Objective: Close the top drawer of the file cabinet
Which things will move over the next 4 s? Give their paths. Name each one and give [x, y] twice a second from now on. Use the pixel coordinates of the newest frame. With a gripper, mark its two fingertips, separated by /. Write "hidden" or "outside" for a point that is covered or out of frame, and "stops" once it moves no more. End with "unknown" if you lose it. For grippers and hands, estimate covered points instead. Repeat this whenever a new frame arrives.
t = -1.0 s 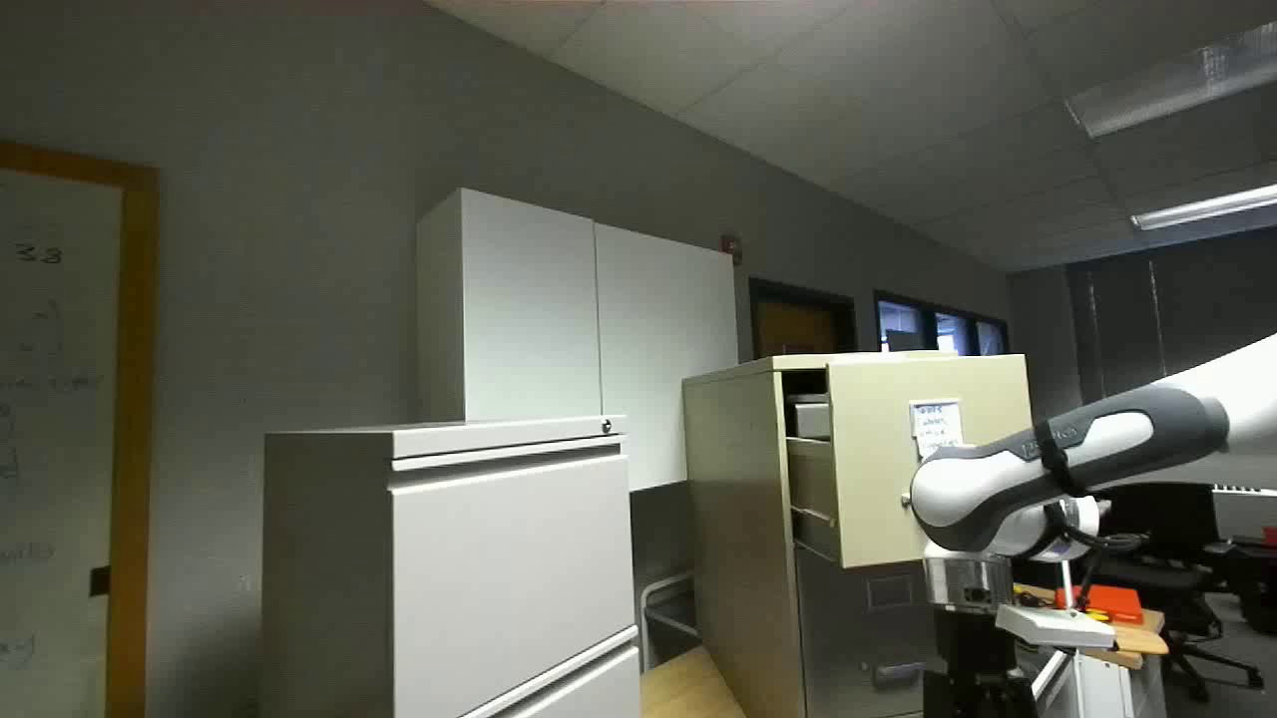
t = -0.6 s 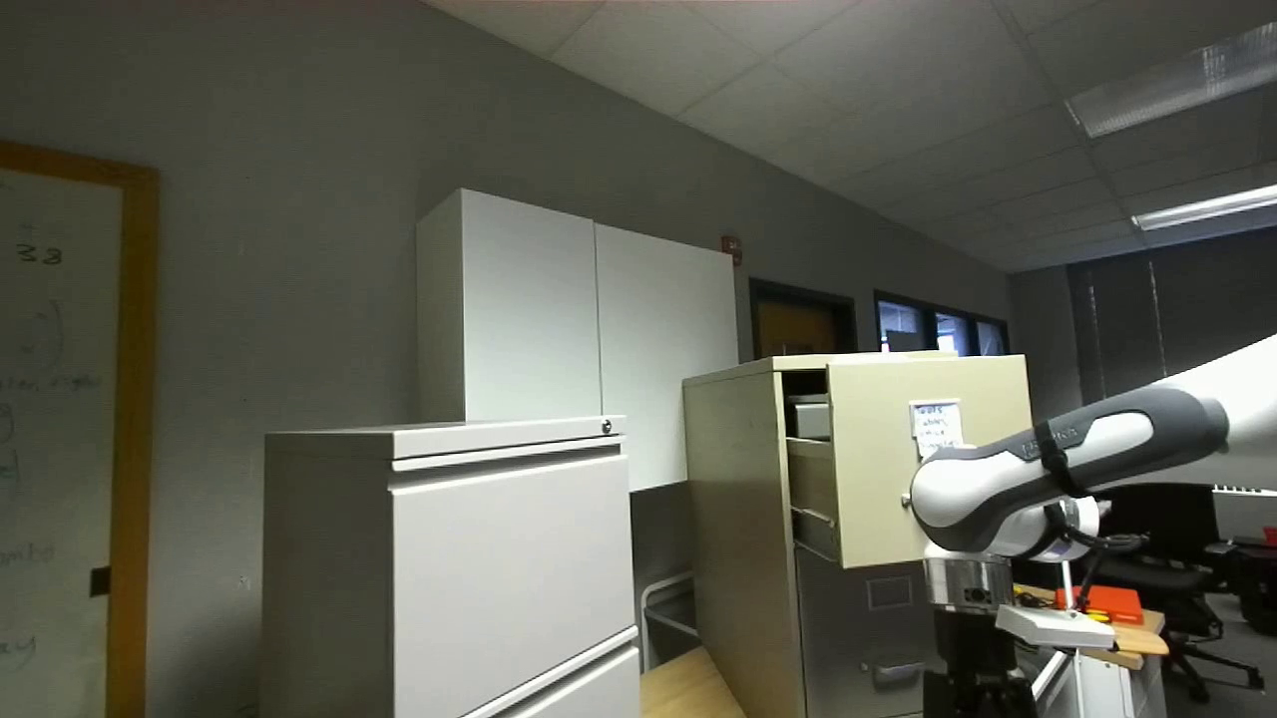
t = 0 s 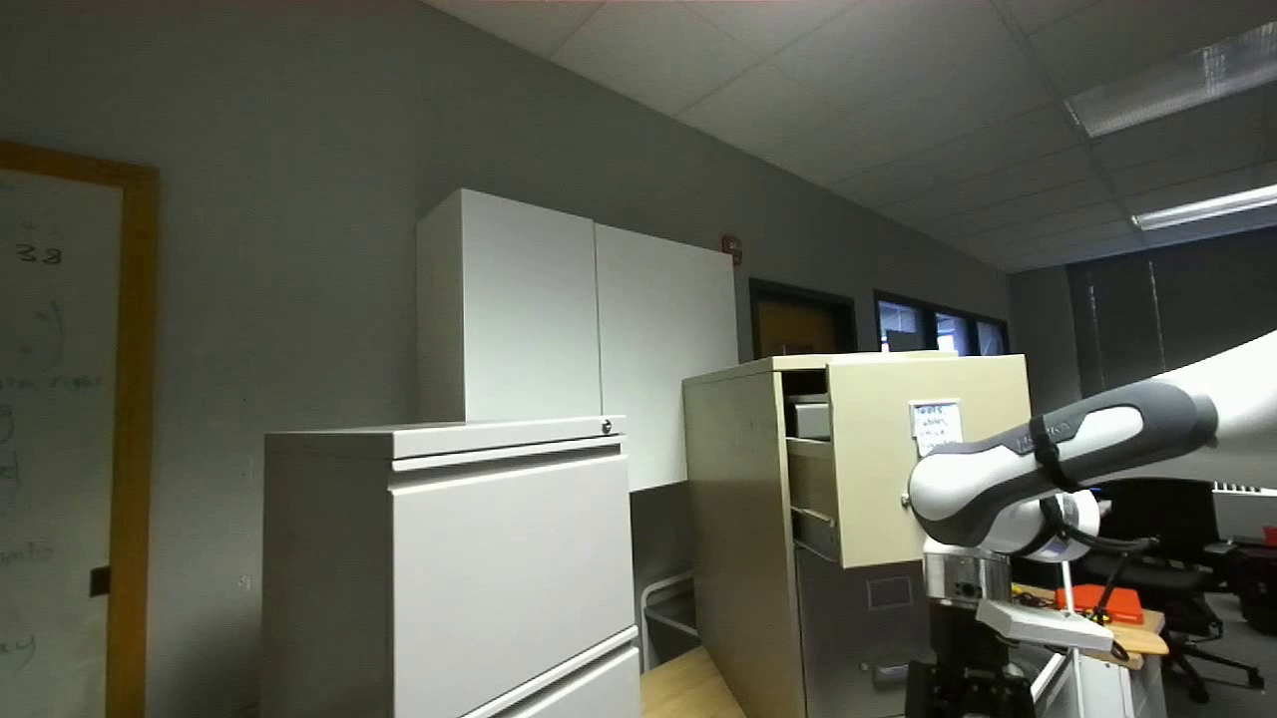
beige file cabinet drawer with paper label: [912, 459] [912, 459] [912, 459] [912, 459] [910, 459] [908, 459] [896, 456] [887, 454] [884, 453]
gripper: outside outside/[904, 713] [902, 636]/[895, 634] [882, 553]/[882, 553] [887, 511]/[886, 510] [882, 509]/[882, 509] [865, 505]/[865, 505] [852, 500]/[852, 500] [845, 498]/[845, 498]

